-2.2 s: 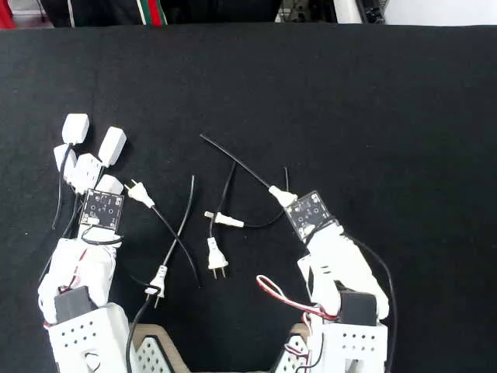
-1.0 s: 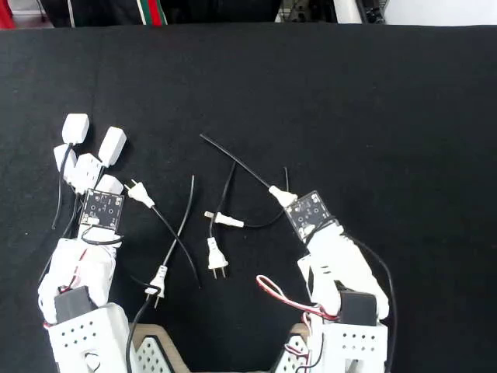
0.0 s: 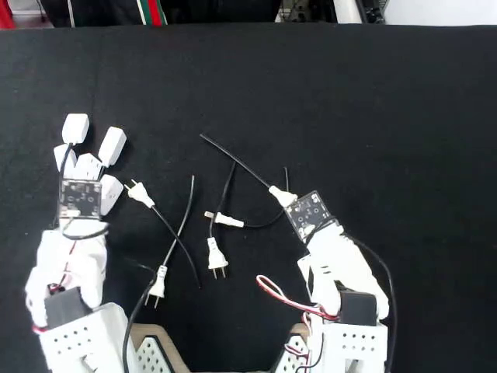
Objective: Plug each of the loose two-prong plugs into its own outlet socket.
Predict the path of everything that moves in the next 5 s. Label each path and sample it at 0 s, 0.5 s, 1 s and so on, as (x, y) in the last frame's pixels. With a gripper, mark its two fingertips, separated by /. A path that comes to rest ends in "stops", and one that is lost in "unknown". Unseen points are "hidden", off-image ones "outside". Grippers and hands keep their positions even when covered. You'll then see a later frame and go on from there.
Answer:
left gripper: (80, 236)/(87, 237) (84, 204)/(93, 205) (93, 188)/(114, 192) (94, 189)/(125, 195) (84, 180)/(114, 188) (88, 184)/(112, 191) (95, 191)/(113, 200) (121, 223)/(134, 236) (151, 263)/(159, 279) (125, 256)/(138, 269) (104, 248)/(120, 257)
right gripper: (315, 253)/(321, 249) (311, 255)/(317, 251) (308, 258)/(315, 254) (308, 258)/(315, 254) (308, 258)/(315, 254) (308, 258)/(315, 254) (308, 258)/(315, 254) (312, 257)/(319, 253) (318, 255)/(324, 251) (311, 252)/(318, 248) (291, 232)/(300, 226)

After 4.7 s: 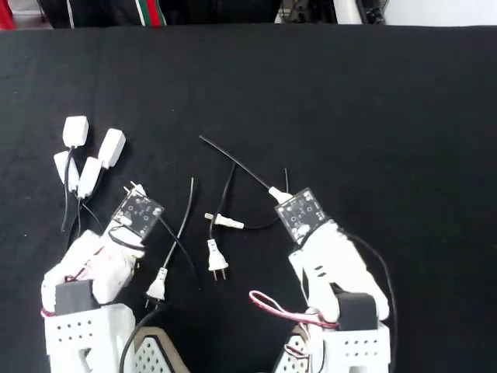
white two-prong plug: (216, 256) (216, 256) (216, 256) (216, 256) hidden hidden hidden (273, 239) (276, 230) stops
left gripper: (109, 249)/(124, 260) (101, 246)/(117, 255) (101, 247)/(117, 256) (101, 248)/(117, 256) (101, 248)/(117, 256) (101, 248)/(117, 256) (101, 248)/(117, 256) (101, 248)/(117, 256) (101, 248)/(117, 256) (101, 248)/(117, 256) (97, 249)/(114, 256)
right gripper: (306, 249)/(313, 246) (281, 221)/(292, 214) (240, 237)/(258, 229) (208, 251)/(231, 242) (211, 253)/(228, 246) (214, 255)/(226, 250) (250, 234)/(263, 230) (267, 233)/(280, 228) (221, 236)/(238, 230) (197, 236)/(215, 228) (186, 243)/(205, 235)

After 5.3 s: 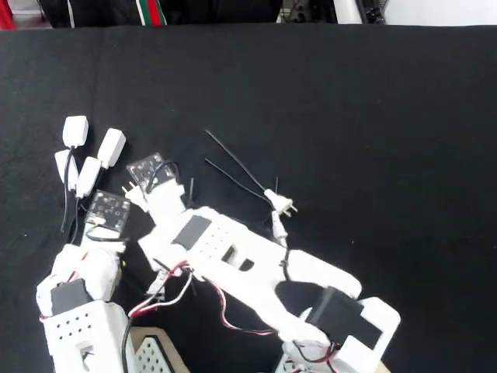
white two-prong plug: (139, 197) (140, 197) (145, 192) (169, 170) (186, 155) (191, 152) stops
white two-prong plug: (158, 284) (168, 288) (186, 285) (228, 250) (256, 226) (261, 220) stops
white two-prong plug: (280, 202) (279, 204) (279, 206) hidden hidden (294, 197) stops
left gripper: (91, 249)/(109, 254) (89, 250)/(107, 254) (88, 251)/(107, 254) (91, 250)/(109, 255) (102, 249)/(119, 256) (129, 247)/(143, 260) (156, 253)/(165, 269) (160, 258)/(168, 275) (165, 260)/(171, 278) (172, 241)/(179, 259) (175, 230)/(182, 248)
right gripper: (179, 256)/(199, 248) (180, 248)/(193, 241) (186, 236)/(195, 230) (217, 208)/(225, 202) (238, 189)/(247, 182) (251, 184)/(263, 176) (290, 179)/(308, 173) (290, 182)/(308, 176) stops

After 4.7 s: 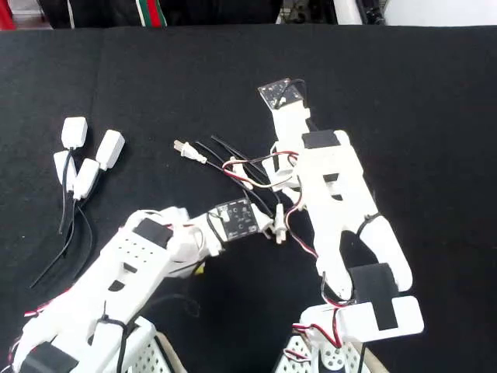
white two-prong plug: (294, 197) (294, 197) (294, 197) (294, 197) (294, 197) (294, 197) (294, 197) hidden (297, 204) (297, 208) (296, 213)
left gripper: (175, 232)/(182, 249) (174, 228)/(182, 246) (169, 231)/(178, 249) (167, 230)/(180, 254) (167, 230)/(181, 257) (154, 236)/(169, 261) (122, 243)/(144, 257) (107, 249)/(128, 260) stops
right gripper: (290, 185)/(308, 179) (290, 185)/(308, 179) (290, 185)/(308, 179) (290, 185)/(308, 179) (290, 185)/(308, 179) (290, 185)/(308, 179) (290, 187)/(308, 181) (261, 214)/(280, 204) (257, 219)/(278, 207) (254, 220)/(273, 209) (252, 221)/(269, 211)

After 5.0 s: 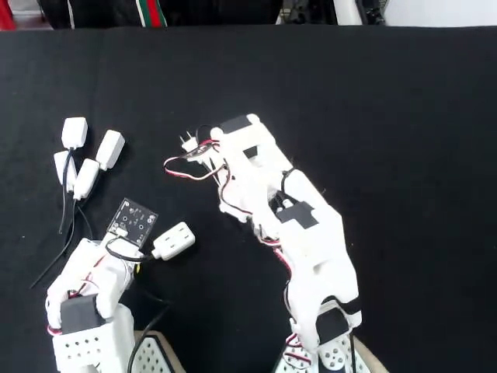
white two-prong plug: (193, 148) (188, 145) (183, 141) stops
white two-prong plug: (259, 221) (255, 221) (253, 214) hidden hidden hidden (249, 256) (249, 256) (250, 256) hidden (219, 189)
right gripper: (252, 221)/(269, 211) (249, 220)/(262, 212) (249, 211)/(261, 204) (254, 193)/(265, 185) (247, 189)/(258, 181) (235, 239)/(245, 230) (242, 255)/(252, 246) (242, 255)/(252, 246) (242, 251)/(252, 241) (237, 229)/(247, 219) (222, 202)/(233, 194)

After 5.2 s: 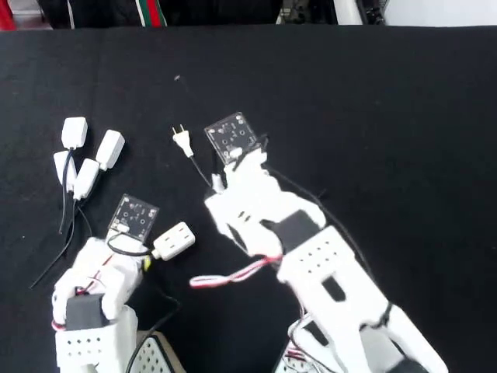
white two-prong plug: (219, 189) (204, 189) (205, 202) (203, 212) (204, 216) (196, 219) (189, 223) (185, 225) (185, 224) (186, 222) (181, 220)
left gripper: (120, 246)/(143, 256) (164, 203)/(188, 211) (175, 193)/(199, 206) (160, 194)/(191, 202) (126, 214)/(155, 223) (104, 225)/(132, 230) (82, 236)/(109, 237) (68, 243)/(95, 242) stops
right gripper: (213, 190)/(224, 183) (194, 187)/(210, 180) (194, 200)/(211, 193) (192, 212)/(204, 203) (194, 216)/(208, 208) (189, 220)/(202, 212) (183, 224)/(196, 216) (180, 226)/(193, 218) (181, 225)/(193, 217) (182, 224)/(194, 215) (175, 221)/(189, 214)

